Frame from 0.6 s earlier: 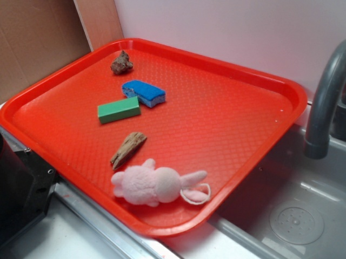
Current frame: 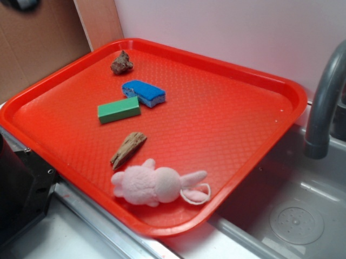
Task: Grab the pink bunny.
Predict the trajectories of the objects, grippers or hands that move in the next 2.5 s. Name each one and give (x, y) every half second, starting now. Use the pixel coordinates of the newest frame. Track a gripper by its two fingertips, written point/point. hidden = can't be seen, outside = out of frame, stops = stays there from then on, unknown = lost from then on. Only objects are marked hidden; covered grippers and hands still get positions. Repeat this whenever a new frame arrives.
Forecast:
pink plush bunny: (157, 185) (157, 185) (157, 185) (158, 184) (149, 161) (119, 111)
robot's right gripper: (16, 10)/(37, 22) (85, 78)/(89, 104) (95, 102)/(97, 132) (134, 176)/(132, 213) (162, 176)/(164, 207) (125, 128)/(131, 144)

